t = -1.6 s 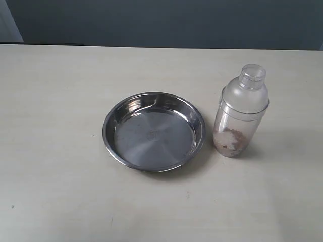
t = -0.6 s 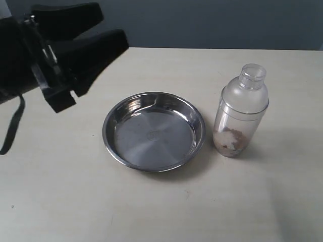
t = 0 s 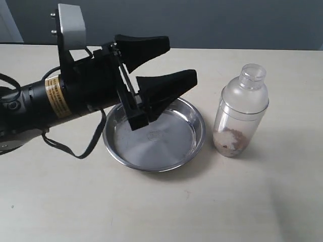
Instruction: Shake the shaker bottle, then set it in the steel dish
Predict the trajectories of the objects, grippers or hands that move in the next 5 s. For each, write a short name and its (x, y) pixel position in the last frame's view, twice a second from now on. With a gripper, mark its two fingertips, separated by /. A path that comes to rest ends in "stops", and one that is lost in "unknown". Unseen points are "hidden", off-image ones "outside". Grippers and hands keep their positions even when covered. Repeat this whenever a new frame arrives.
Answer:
robot's left gripper: (173, 39)/(199, 71) (218, 42)/(250, 77) (232, 31)/(263, 67) (234, 58)/(260, 90) (244, 63)/(266, 98) (239, 80)/(260, 114) (239, 89)/(258, 124) (241, 93)/(259, 125) (244, 94)/(263, 128) (247, 98)/(270, 131) (255, 98)/(279, 130)

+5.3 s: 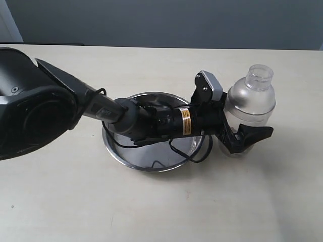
clear plastic shaker bottle: (248, 112) (249, 112) (249, 113) (252, 116) (253, 119) (254, 122) (255, 121) (258, 115) (236, 97) (187, 67) (152, 48)
robot's left gripper: (253, 103)/(276, 131) (254, 105)/(277, 130) (255, 106)/(278, 129) (260, 108)/(280, 134) (261, 113)/(281, 138) (264, 116)/(282, 143) (263, 117)/(282, 140) (265, 123)/(284, 143) (273, 67)/(301, 95) outside/(227, 13) outside/(187, 4)

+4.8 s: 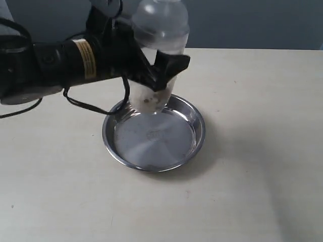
clear plastic shaker bottle: (157, 49) (144, 45) (134, 32) (139, 49) (146, 58) (150, 42) (146, 46) (140, 55) (139, 28) (141, 45) (152, 32)
robot's left gripper: (160, 32)/(192, 54) outside (142, 28)/(180, 44) outside/(179, 19) (143, 39)/(183, 57) outside/(201, 15) (142, 43)/(182, 55) (133, 13)/(178, 32) (144, 36)/(185, 58) (131, 15)/(176, 33) (149, 3)/(196, 25)

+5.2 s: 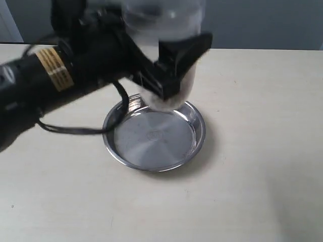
clear plastic shaker bottle: (165, 34) (168, 50) (159, 24) (161, 35) (150, 25) (146, 53) (136, 68) (145, 34) (151, 36) (148, 56) (156, 49)
robot's left gripper: (165, 12)/(210, 39) (166, 28)/(210, 54) (136, 24)/(180, 38) (158, 10)/(206, 37) (144, 42)/(186, 62) (151, 15)/(197, 41) (135, 50)/(176, 66) (144, 7)/(191, 26) (148, 7)/(195, 26) (152, 31)/(195, 53) (161, 34)/(204, 59)

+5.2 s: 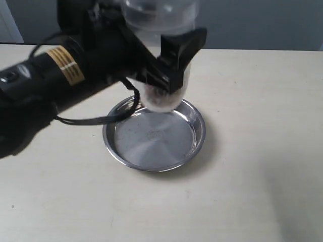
clear plastic shaker bottle: (161, 38) (136, 44) (127, 60) (125, 56) (143, 31) (134, 60) (142, 47) (152, 56) (149, 55) (135, 47) (135, 40)
robot's left gripper: (161, 17)/(207, 39) (132, 24)/(177, 41) (125, 11)/(173, 30) (131, 46)/(173, 71) (136, 10)/(184, 33) (127, 46)/(170, 64) (140, 27)/(185, 43) (146, 42)/(189, 56) (151, 32)/(195, 48) (130, 4)/(177, 16) (118, 38)/(163, 48)

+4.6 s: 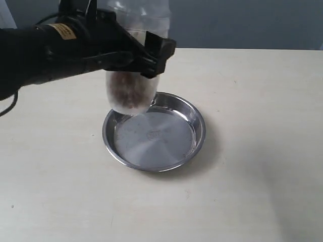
clear plastic shaker bottle: (136, 45) (134, 39) (134, 45) (134, 59) (134, 80) (109, 70) (91, 57) (119, 96) (113, 63) (109, 44) (87, 37)
robot's left gripper: (132, 17)/(177, 33) (129, 67)/(170, 81) (129, 22)/(175, 35) (131, 42)/(173, 55) (126, 67)/(165, 82) (102, 58)/(144, 70) (82, 44)/(127, 53) (111, 79)/(151, 92) (103, 47)/(147, 62) outside/(140, 16) (82, 37)/(129, 55)

